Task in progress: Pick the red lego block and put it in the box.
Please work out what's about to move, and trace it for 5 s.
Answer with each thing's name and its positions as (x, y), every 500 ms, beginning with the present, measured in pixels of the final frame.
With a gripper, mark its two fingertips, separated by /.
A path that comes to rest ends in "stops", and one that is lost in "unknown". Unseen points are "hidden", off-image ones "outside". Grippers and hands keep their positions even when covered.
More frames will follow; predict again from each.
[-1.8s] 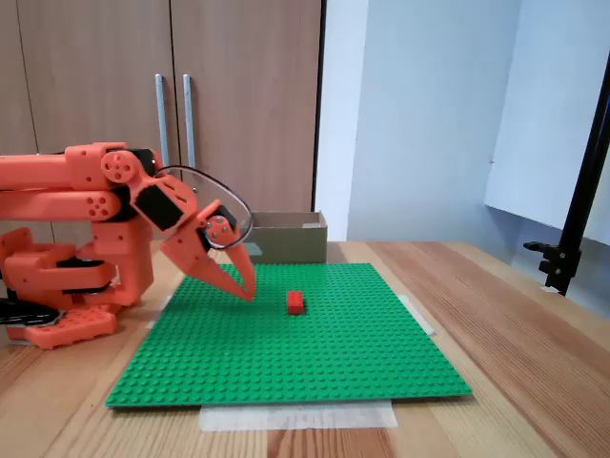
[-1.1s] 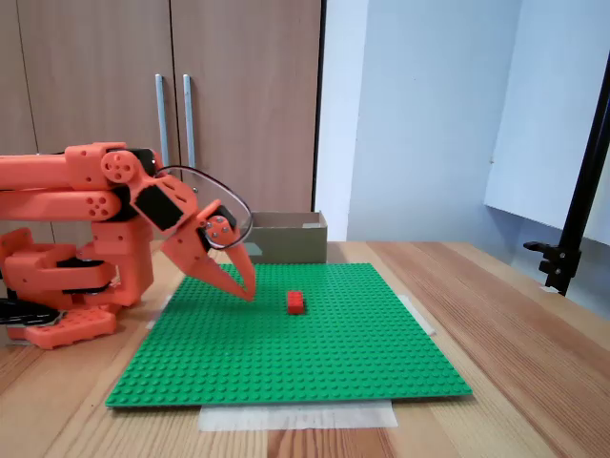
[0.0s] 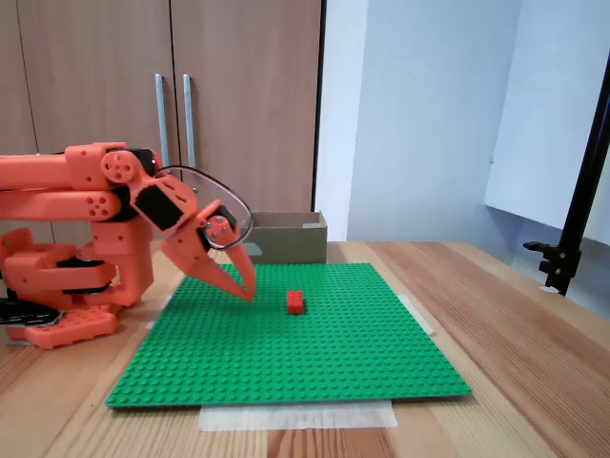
gripper: (242, 323)/(242, 323) (242, 323)/(242, 323) (242, 323)/(242, 323) (242, 323)/(242, 323) (242, 323)/(242, 323) (245, 316)/(245, 316) (259, 283)/(259, 282) (280, 264)/(280, 264) (289, 279)/(289, 279) (290, 294)/(307, 293) (287, 300)/(322, 299)

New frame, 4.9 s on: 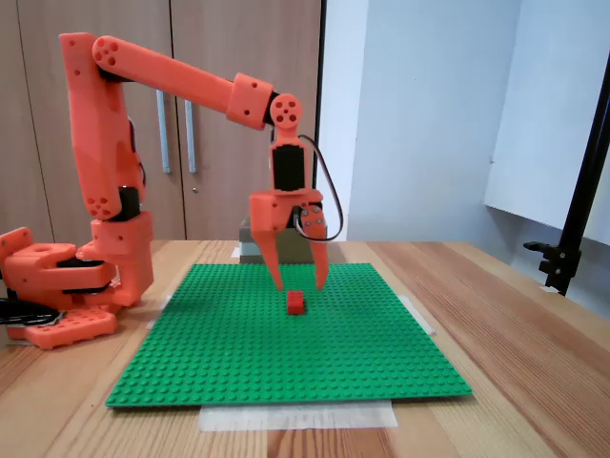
red lego block: (295, 302) (295, 302) (295, 302) (295, 302) (294, 302) (295, 302) (300, 291) (309, 257) (315, 208) (305, 180) (291, 176)
gripper: (290, 298)/(322, 297) (289, 303)/(322, 302) (288, 308)/(321, 307) (289, 312)/(318, 310) (292, 312)/(313, 311) (293, 312)/(306, 311) (297, 304)/(308, 303) (307, 270)/(318, 268) (320, 209)/(330, 206) (308, 177)/(316, 172) (293, 175)/(300, 172)

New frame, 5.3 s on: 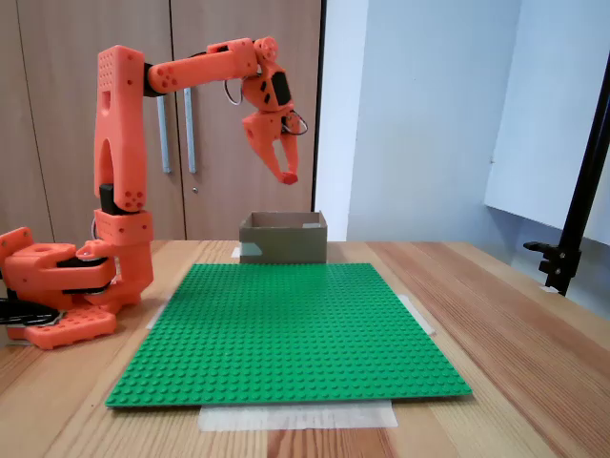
red lego block: (289, 177) (289, 196) (291, 204) (290, 205) (288, 205) (287, 206) (286, 206) hidden hidden hidden hidden
gripper: (289, 182)/(295, 179) (288, 201)/(294, 199) (290, 210)/(296, 208) (289, 211)/(296, 208) (287, 211)/(293, 209) (286, 212)/(292, 209) (285, 212)/(293, 209) (285, 212)/(295, 208) (289, 201)/(291, 201) (310, 179)/(310, 179) (316, 178)/(316, 178)

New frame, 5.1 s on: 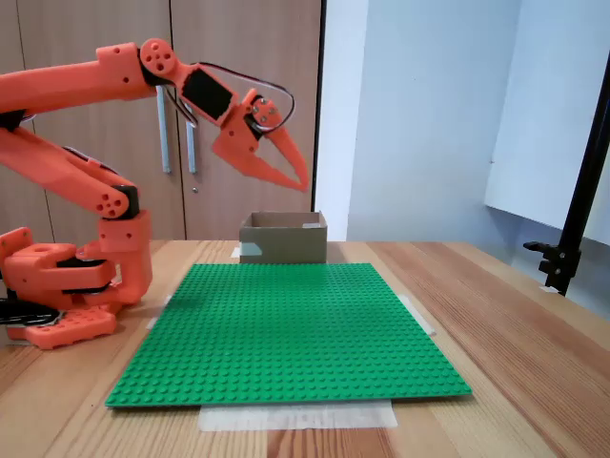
gripper: (313, 189)/(313, 189) (286, 237)/(286, 237) (266, 273)/(266, 273) (250, 293)/(250, 292) (243, 308)/(243, 308) (240, 316)/(240, 316) (246, 317)/(246, 317) (240, 324)/(240, 324) stops

